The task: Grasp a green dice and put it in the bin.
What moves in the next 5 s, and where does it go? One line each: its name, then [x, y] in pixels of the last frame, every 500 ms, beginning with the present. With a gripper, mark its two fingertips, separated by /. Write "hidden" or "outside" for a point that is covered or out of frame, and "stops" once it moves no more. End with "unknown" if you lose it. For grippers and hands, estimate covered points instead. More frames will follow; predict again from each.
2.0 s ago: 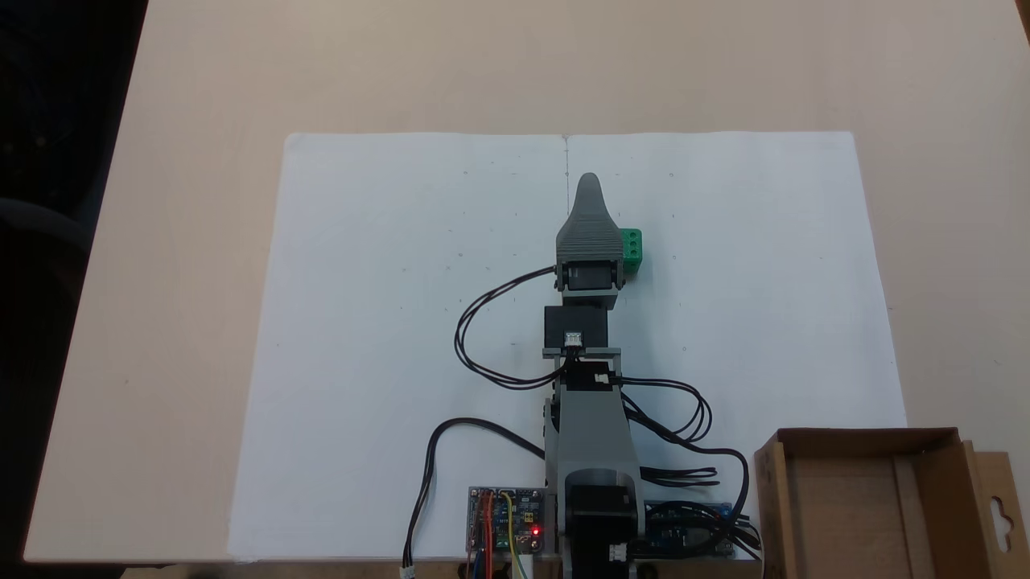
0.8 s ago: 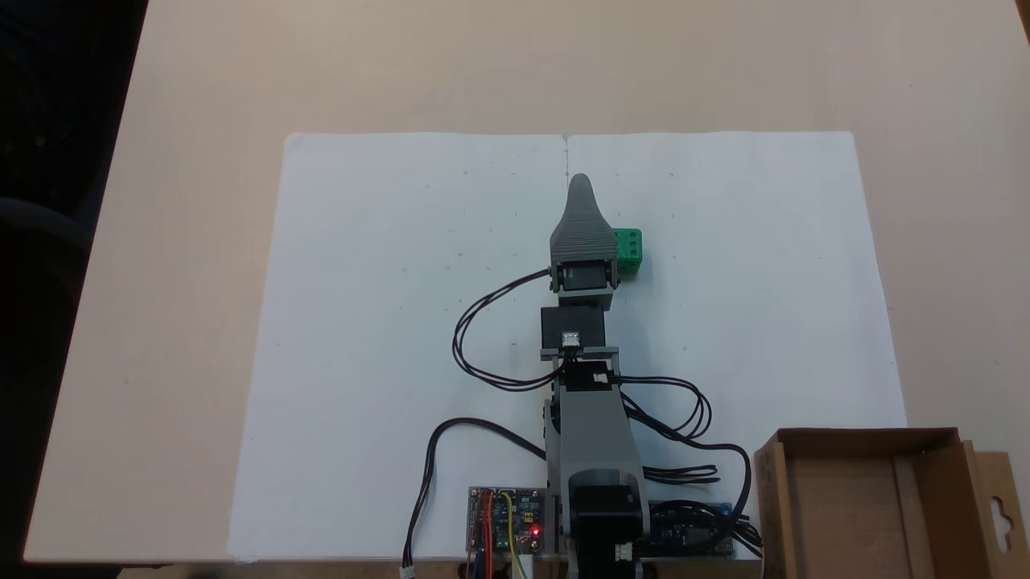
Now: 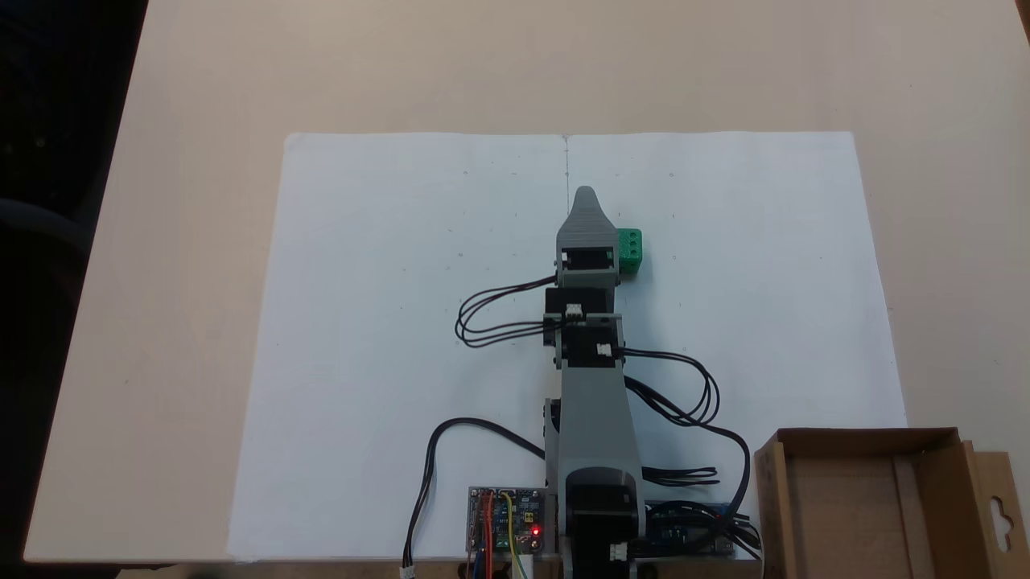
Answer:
gripper: [582, 175]/[580, 219] [592, 139]/[589, 196] [591, 186]/[588, 243] [605, 178]/[601, 232] [613, 195]/[607, 245] [617, 187]/[612, 236] [621, 184]/[615, 232] [631, 191]/[626, 238] [630, 199]/[625, 245] [628, 206]/[623, 250] [627, 209]/[623, 253]

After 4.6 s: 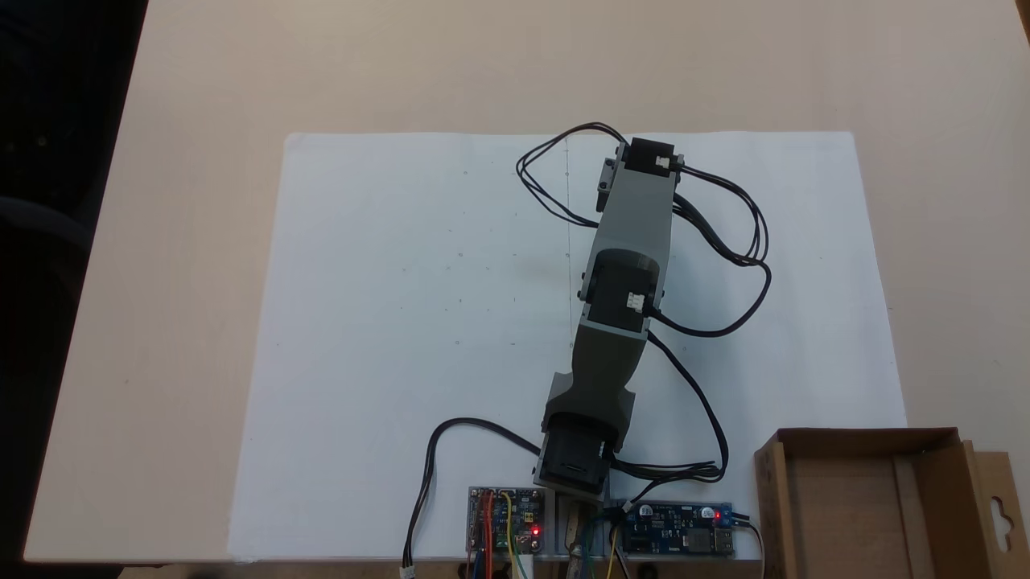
gripper: [628, 206]/[623, 251] [627, 209]/[623, 253] [627, 211]/[623, 253] [627, 216]/[623, 250] [626, 225]/[624, 249] [716, 151]/[701, 177] [970, 282]/[931, 291] [1010, 476]/[968, 467] [944, 481]/[906, 479] [967, 455]/[899, 456] [962, 219]/[897, 250]

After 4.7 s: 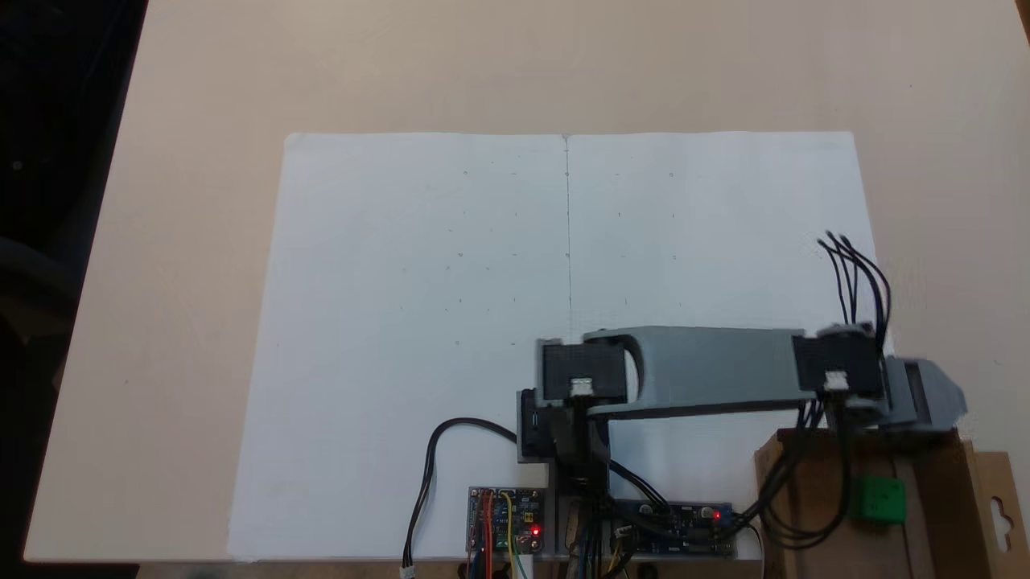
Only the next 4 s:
gripper: [985, 390]/[916, 402] [866, 99]/[815, 149] [638, 96]/[619, 152] [585, 221]/[582, 268] [581, 207]/[579, 247] [585, 187]/[583, 219] [591, 178]/[589, 200] stops

